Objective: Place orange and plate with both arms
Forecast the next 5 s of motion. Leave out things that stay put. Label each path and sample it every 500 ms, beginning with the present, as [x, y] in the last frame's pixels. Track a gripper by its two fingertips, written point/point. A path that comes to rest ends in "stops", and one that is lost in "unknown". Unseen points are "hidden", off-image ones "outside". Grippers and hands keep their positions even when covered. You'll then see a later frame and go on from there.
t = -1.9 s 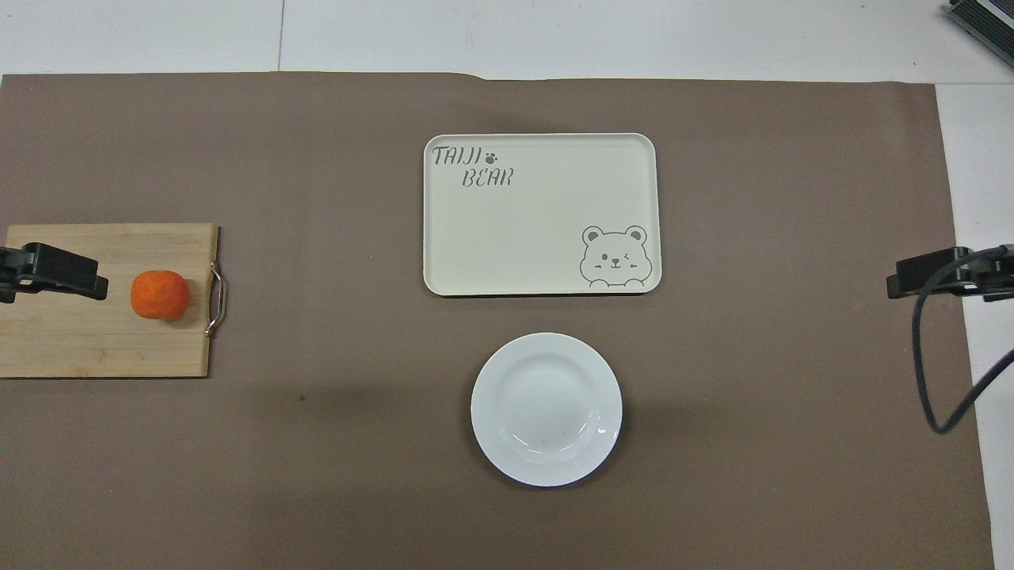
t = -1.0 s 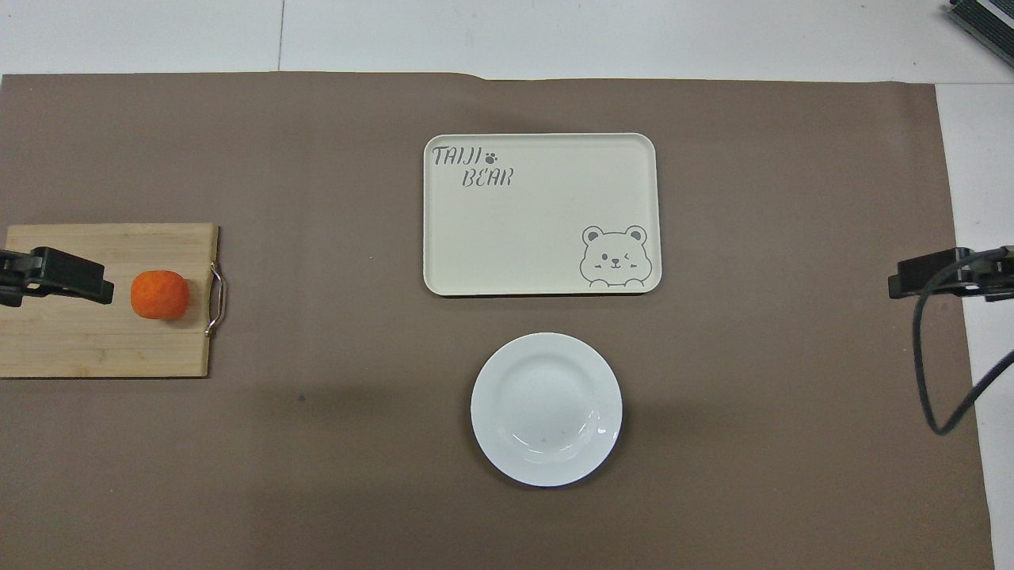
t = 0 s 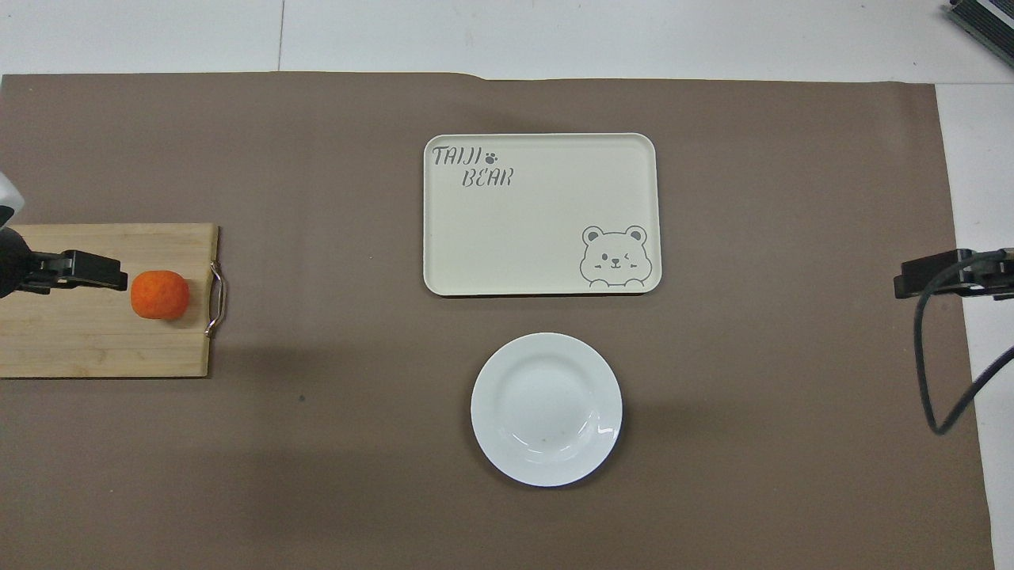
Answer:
orange: [158, 295] [158, 295] [158, 295] [158, 295] [157, 293] [149, 285] [128, 259] [95, 254] [243, 269] [328, 277] hidden
robot's left gripper: [119, 277]/[45, 282] [136, 277]/[69, 281] [161, 275]/[99, 279] [178, 288]/[119, 292] [184, 301]/[140, 303] [173, 293]/[128, 294] [158, 270]/[107, 270] [132, 267]/[71, 267] [275, 276]/[215, 274] [409, 301]/[352, 301] [512, 331]/[463, 336]

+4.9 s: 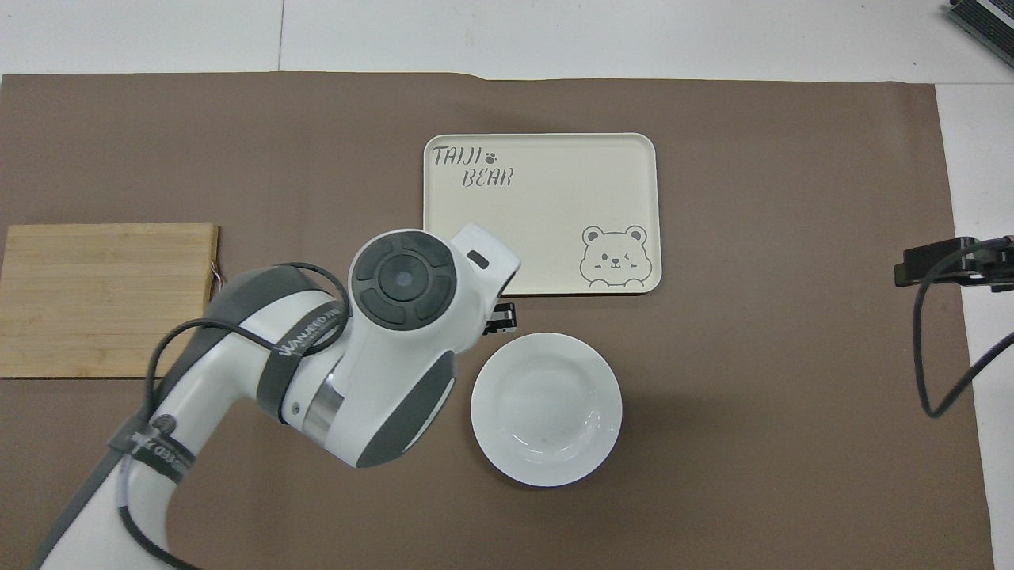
robot's left gripper: [489, 322]/[438, 327] [532, 353]/[485, 359] [554, 382]/[508, 387] [568, 394]/[524, 400] [558, 369]/[499, 381] [457, 297]/[392, 306] [321, 241]/[252, 248] [201, 234]/[130, 240] [139, 251]/[63, 260] [90, 277]/[1, 284] [72, 281]/outside
robot's right gripper: [994, 281]/[904, 275] [990, 289]/[901, 283] [984, 288]/[896, 282] [958, 291]/[876, 286] [918, 300]/[852, 298] [852, 304]/[807, 309] [770, 338]/[735, 348] [735, 364]/[706, 372] [670, 391]/[643, 396] [648, 402]/[626, 408] [621, 401]/[597, 404]

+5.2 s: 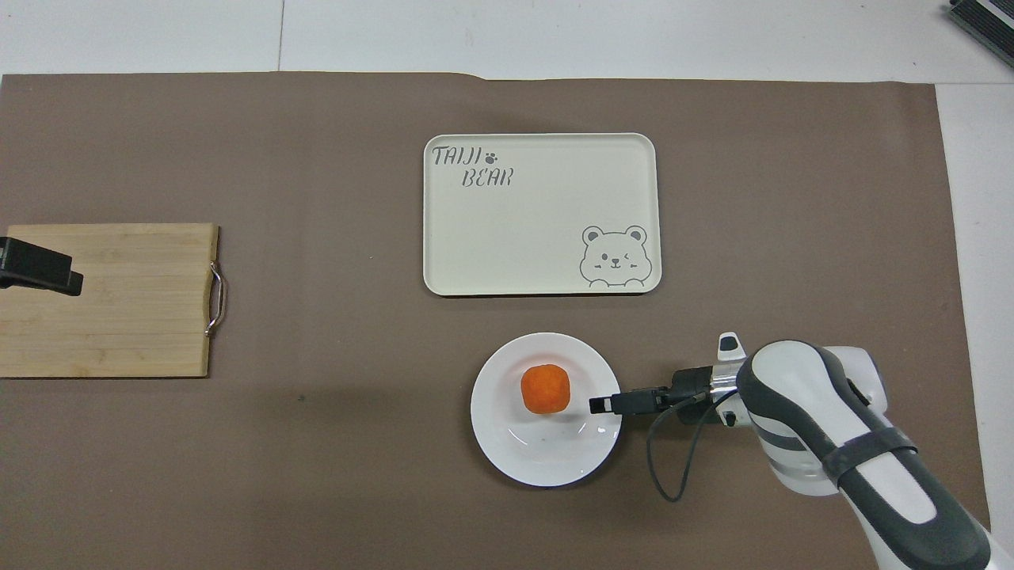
orange: [545, 389] [542, 389] [529, 386] [503, 385] [504, 356] [514, 270] [517, 196] [513, 179] stops
white plate: [547, 409] [544, 409] [536, 409] [526, 409] [529, 377] [539, 294] [541, 223] [538, 204] stops
robot's right gripper: [616, 402]/[591, 404] [604, 404]/[589, 406] [595, 404]/[594, 404] [585, 403]/[584, 404] [589, 381]/[588, 381] [601, 298]/[600, 298] [603, 231]/[602, 230] [591, 210]/[590, 209] [594, 209]/[593, 209] [591, 214]/[586, 210] [614, 219]/[587, 204]

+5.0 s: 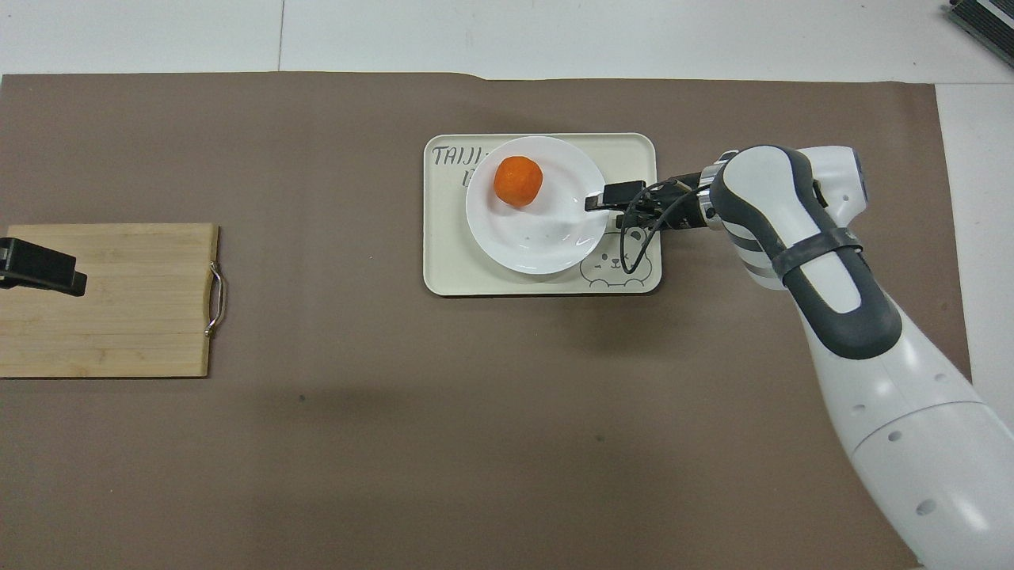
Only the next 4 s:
robot's right gripper: [615, 220]/[588, 204] [683, 197]/[645, 191] [780, 179]/[723, 181] [875, 205]/[809, 208] [967, 242]/[887, 245] [1010, 265]/[921, 267] [995, 274]/[908, 276] [975, 284]/[889, 290] [978, 278]/[891, 285]

